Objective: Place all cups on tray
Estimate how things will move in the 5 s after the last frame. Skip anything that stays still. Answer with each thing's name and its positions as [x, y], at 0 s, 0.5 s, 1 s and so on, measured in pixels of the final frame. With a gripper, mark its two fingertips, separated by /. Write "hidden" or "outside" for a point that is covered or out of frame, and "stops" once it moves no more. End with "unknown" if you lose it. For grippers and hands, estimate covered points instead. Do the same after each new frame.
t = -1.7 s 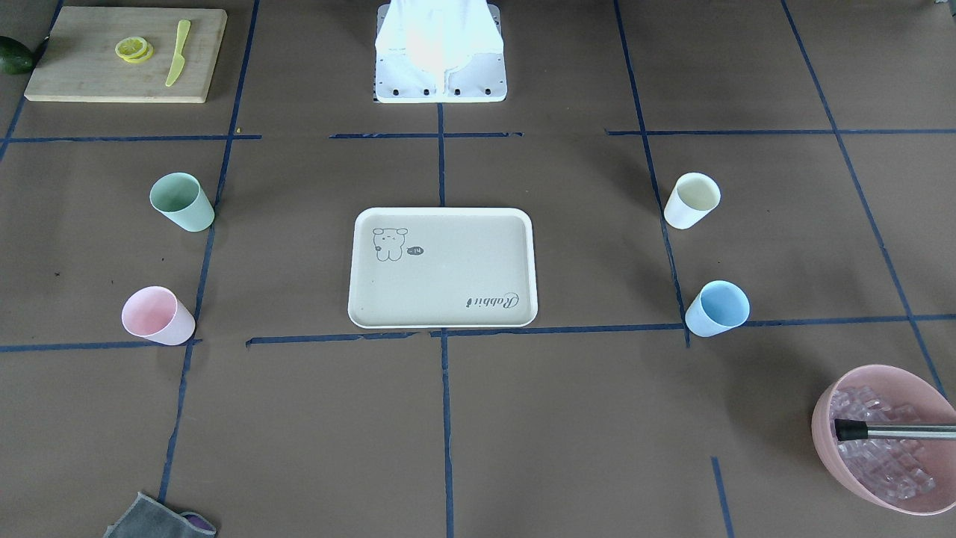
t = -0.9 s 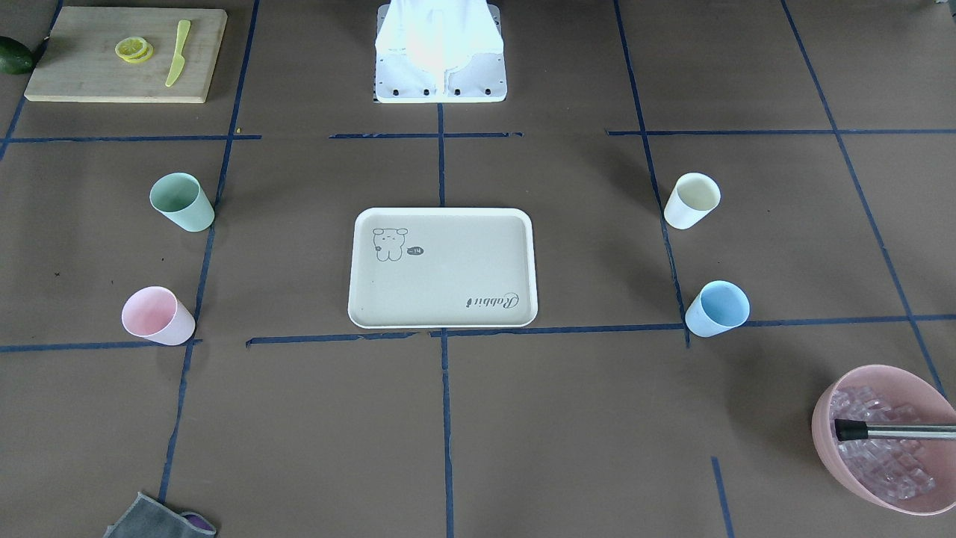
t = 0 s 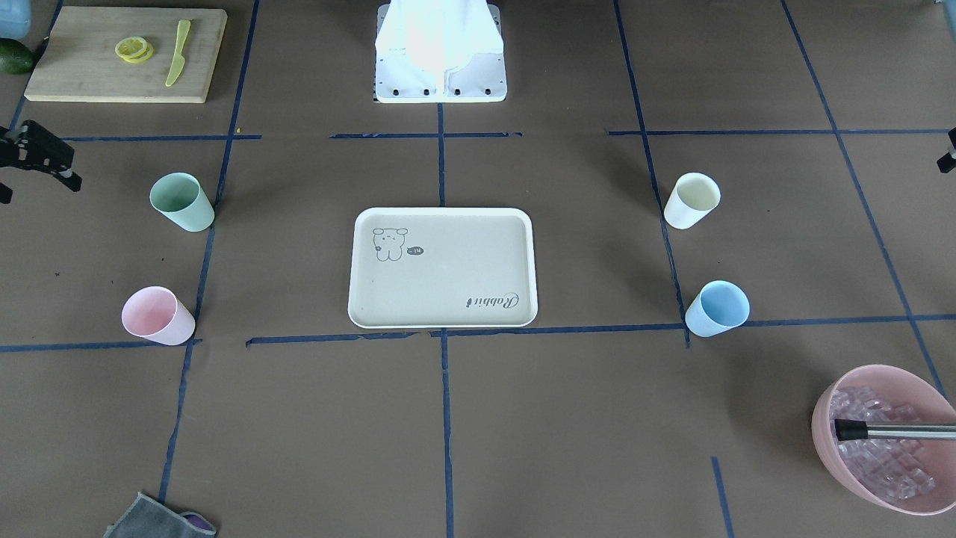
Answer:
green cup: [182, 202] [182, 202] [182, 202] [182, 202] [182, 202] [185, 200] [233, 197] [324, 215] [372, 221] stops
robot's right gripper: [78, 187]/[14, 198] [181, 184]/[122, 184] [189, 188]/[130, 186] [171, 195]/[116, 196] [177, 199]/[127, 201] [175, 203]/[160, 204] [216, 200]/[215, 200] [321, 215]/[319, 214] [359, 216]/[358, 216] [364, 214]/[356, 212] [347, 236]/[307, 225]

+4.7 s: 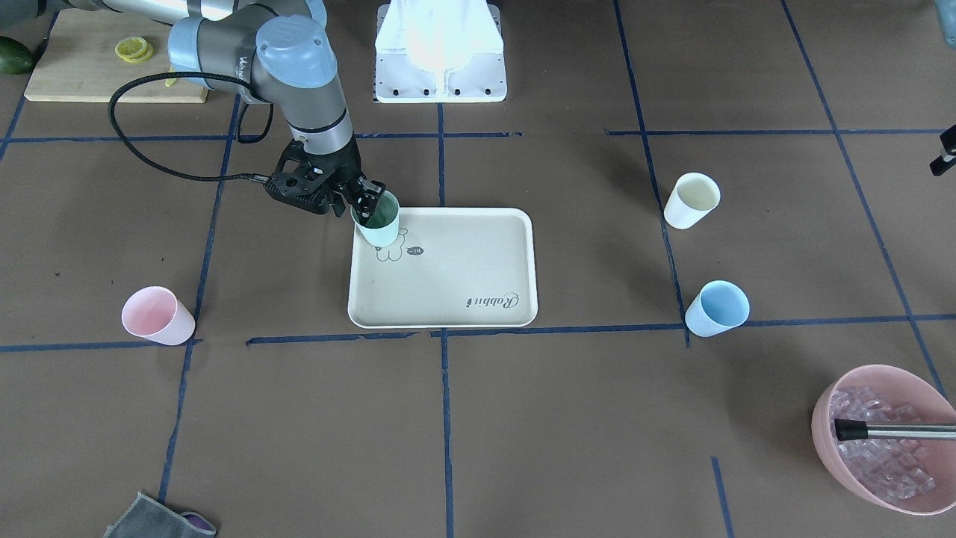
blue cup: [717, 308] [717, 308] [717, 308] [717, 308] [717, 308] [717, 308] [717, 308] [636, 305] [556, 302] [529, 291] [509, 282]
robot's left gripper: outside/[936, 172] outside/[925, 184] [905, 221]/[849, 217] [853, 250]/[797, 256] [796, 299]/[747, 311] [765, 300]/[719, 310] [740, 308]/[725, 312] [687, 317]/[685, 318] [570, 296]/[568, 297] [525, 276]/[523, 277] [553, 256]/[523, 270]
robot's right gripper: [363, 222]/[344, 215] [311, 245]/[257, 235] [142, 245]/[79, 248] outside outside stops

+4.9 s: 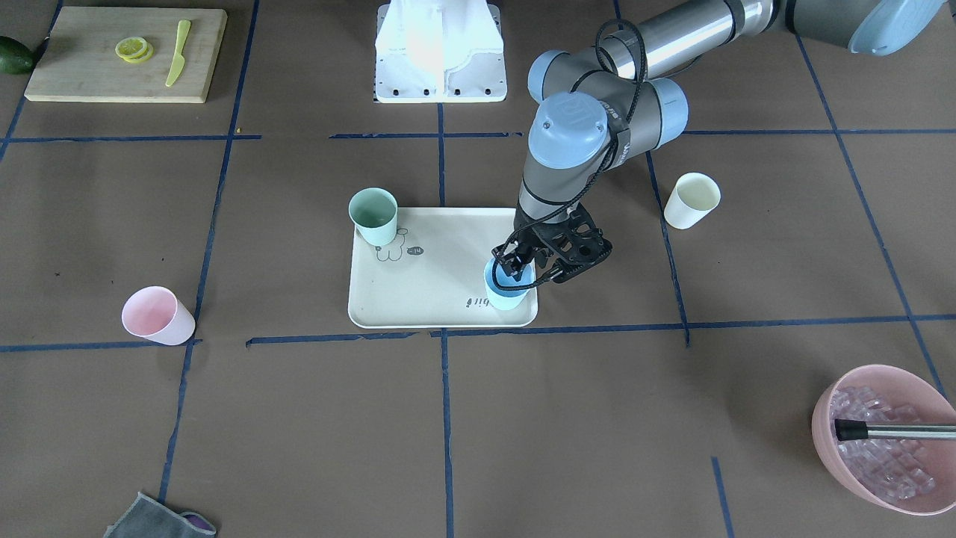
pink cup: [158, 315] [158, 315] [158, 315] [158, 315] [158, 315] [158, 315] [179, 312] [250, 299] [322, 287] [365, 279] [369, 278]
robot's left gripper: [538, 265]/[515, 277] [619, 215]/[568, 230] [647, 194]/[594, 206] stops
robot's right gripper: outside outside [18, 295]/outside [125, 318]/[63, 317] [152, 310]/[92, 311] [160, 308]/[112, 308] [154, 312]/[148, 312] [224, 308]/[222, 308] [315, 287]/[313, 287] [357, 271]/[355, 270] [364, 277]/[347, 272]

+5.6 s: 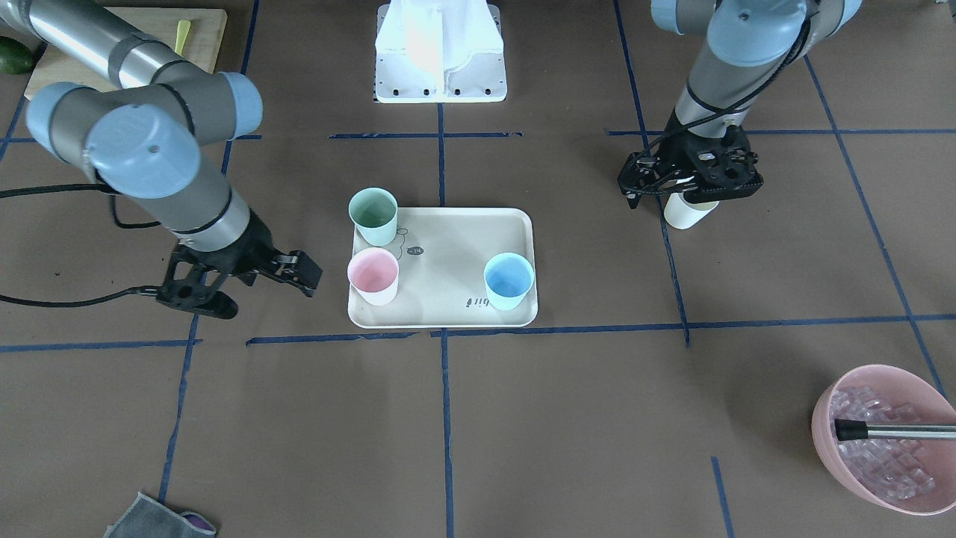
cream cup: [692, 200] [692, 200] [692, 200] [692, 200] [692, 200] [692, 200] [671, 203] [635, 207] [530, 214] [507, 216] [503, 216]
robot's left gripper: [688, 198]/[633, 204] [753, 186]/[700, 189] [756, 194]/[707, 200] [747, 195]/[699, 202] [733, 199]/[688, 205] [721, 204]/[684, 211] [696, 205]/[694, 206] [652, 207]/[650, 208] [545, 208]/[544, 209] [518, 209]/[516, 211] [573, 186]/[530, 201]
robot's right gripper: [310, 291]/[255, 282] [166, 276]/[106, 279] [136, 268]/[75, 274] [132, 268]/[71, 273] stops

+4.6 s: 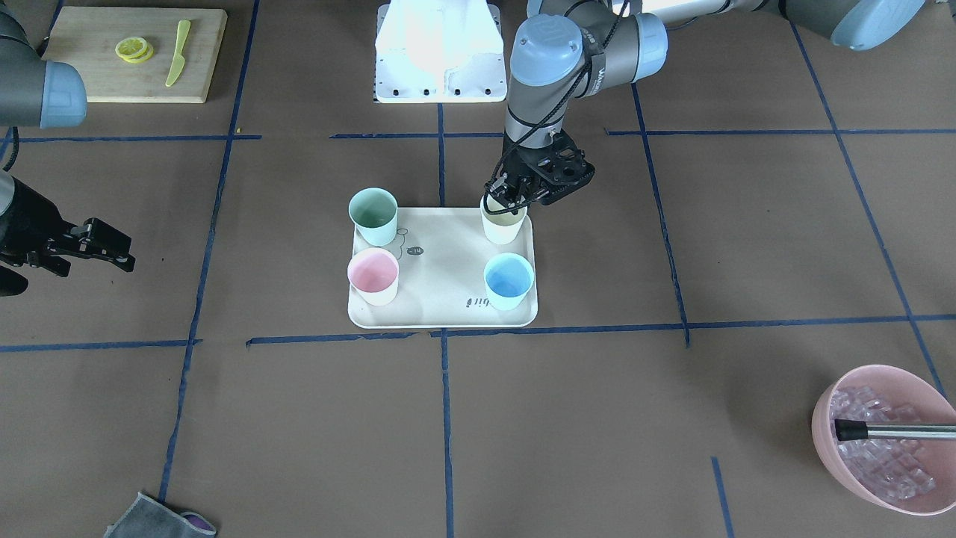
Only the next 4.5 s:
robot's left gripper: [520, 208]/[513, 211] [592, 181]/[545, 195] [758, 177]/[699, 179] outside/[897, 183] outside outside outside stops
robot's right gripper: [130, 266]/[70, 271] [125, 265]/[64, 270] [37, 260]/outside outside outside outside outside stops

